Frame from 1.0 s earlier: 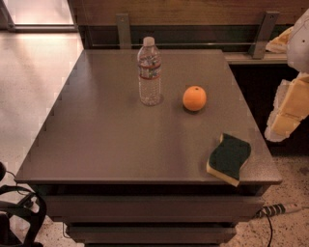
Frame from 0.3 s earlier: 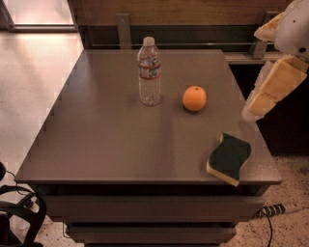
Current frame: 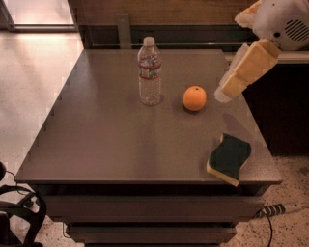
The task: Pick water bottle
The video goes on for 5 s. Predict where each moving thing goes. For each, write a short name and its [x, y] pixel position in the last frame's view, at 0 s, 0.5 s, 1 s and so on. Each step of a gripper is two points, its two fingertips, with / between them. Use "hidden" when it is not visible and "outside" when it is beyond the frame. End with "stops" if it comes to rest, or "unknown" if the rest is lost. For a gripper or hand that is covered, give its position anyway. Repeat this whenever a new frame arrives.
robot gripper: [221, 97]/[237, 19] [193, 88]/[217, 16] [187, 82]/[214, 9] [175, 78]/[200, 19] [164, 76]/[187, 29] [156, 78]/[180, 36] [149, 80]/[174, 41] [144, 80]/[165, 48] [140, 71]/[152, 57] [139, 71]/[150, 58] [138, 71]/[149, 59]

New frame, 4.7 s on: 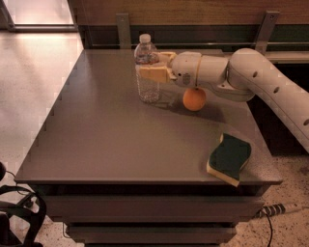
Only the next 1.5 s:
clear plastic water bottle: [147, 70] [146, 71] [145, 67] [144, 54]
robot gripper: [138, 71]/[150, 58] [137, 71]/[149, 59] [136, 68]/[147, 55] [135, 57]/[147, 42]

